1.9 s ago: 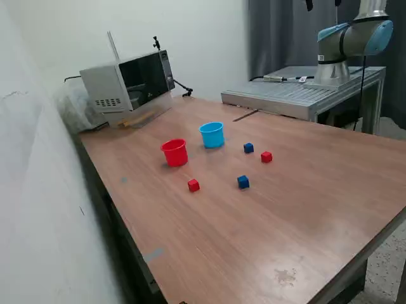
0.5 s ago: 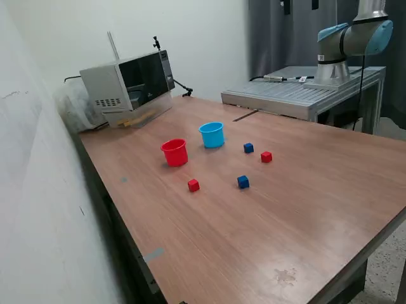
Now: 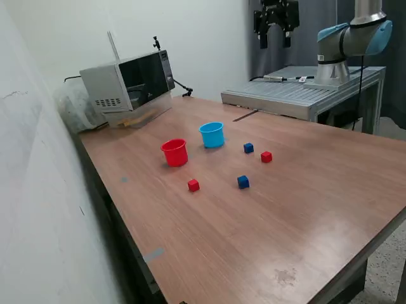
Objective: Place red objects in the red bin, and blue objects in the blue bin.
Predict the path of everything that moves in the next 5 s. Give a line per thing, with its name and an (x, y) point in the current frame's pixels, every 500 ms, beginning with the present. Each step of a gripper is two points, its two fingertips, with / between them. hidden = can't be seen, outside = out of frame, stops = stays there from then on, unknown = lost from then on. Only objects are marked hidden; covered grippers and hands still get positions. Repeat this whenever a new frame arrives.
blue cube: (249, 148) (249, 148) (249, 148) (249, 148) (249, 148) (249, 148) (248, 146) (248, 144) (242, 130) (223, 122) (211, 120)
gripper: (265, 49)/(286, 48) (246, 103)/(261, 109) (240, 120)/(251, 127) (244, 130)/(254, 138) (244, 137)/(255, 146) (243, 140)/(254, 149) (245, 147)/(245, 147) (246, 145)/(246, 145) (240, 128)/(240, 128) (218, 120)/(218, 120) (206, 119)/(206, 119)

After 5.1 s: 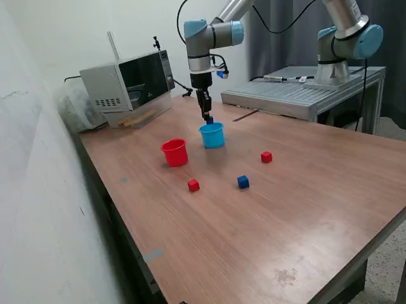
gripper: (206, 119)/(206, 119) (205, 114)/(208, 118) (224, 89)/(238, 94) (254, 74)/(275, 76) (248, 103)/(267, 108) (241, 146)/(256, 157) (239, 165)/(253, 179) (232, 171)/(244, 185) (237, 183)/(237, 183) (234, 160)/(234, 160) (237, 157)/(237, 157)

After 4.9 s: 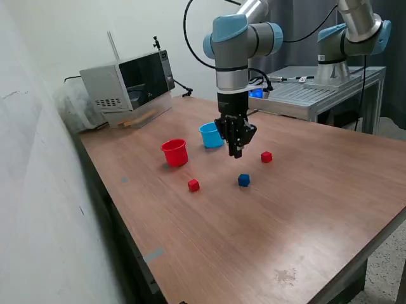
blue cube: (244, 180) (244, 180) (244, 180) (244, 180) (244, 180) (244, 180) (247, 180) (238, 160) (225, 132) (218, 119) (213, 116)
gripper: (236, 157)/(236, 157) (240, 162)/(240, 162) (232, 162)/(258, 168) (233, 169)/(260, 174) (233, 172)/(260, 177) (246, 179)/(246, 179) (248, 179)/(248, 179) (241, 155)/(241, 155) (225, 126)/(225, 126) (219, 118)/(219, 118) (213, 115)/(213, 115)

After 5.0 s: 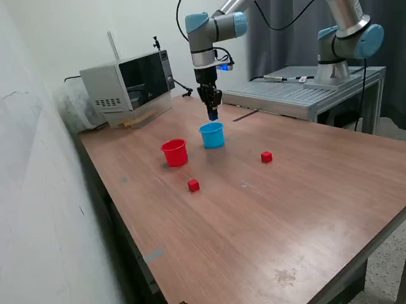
gripper: (213, 115)/(213, 115) (212, 115)/(212, 115) (208, 108)/(220, 113) (223, 85)/(239, 88) (255, 66)/(278, 66) (262, 81)/(282, 84) (259, 119)/(278, 125) (254, 138)/(271, 146) (251, 147)/(269, 155) (250, 147)/(266, 156) (260, 155)/(260, 155)

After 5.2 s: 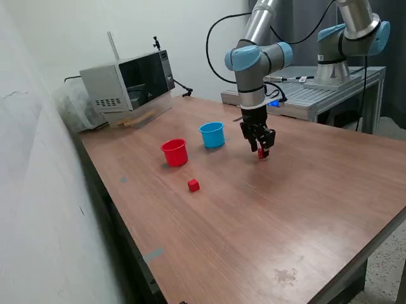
red cube: (263, 153) (261, 153) (261, 153) (261, 153) (253, 136) (222, 113) (187, 111) (173, 120) hidden hidden hidden
gripper: (261, 155)/(261, 155) (253, 148)/(270, 156) (252, 147)/(269, 156) (262, 155)/(262, 155) (257, 141)/(257, 141) (223, 111)/(223, 111) (185, 114)/(185, 114) (171, 123)/(171, 123) (173, 127)/(173, 127) (171, 119)/(178, 126) (193, 100)/(209, 105)

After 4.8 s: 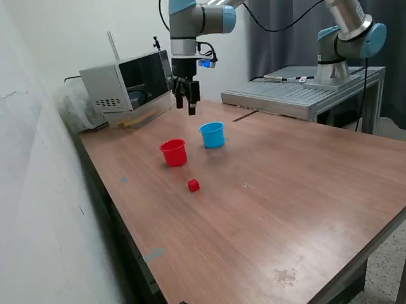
gripper: (181, 109)/(192, 115) (212, 87)/(235, 90) (220, 91)/(246, 94) (209, 125)/(232, 131) (202, 151)/(222, 160) (192, 165)/(208, 176) (187, 170)/(200, 182) (187, 173)/(200, 185) (188, 175)/(201, 187) (193, 185)/(193, 185) (192, 182)/(192, 182)

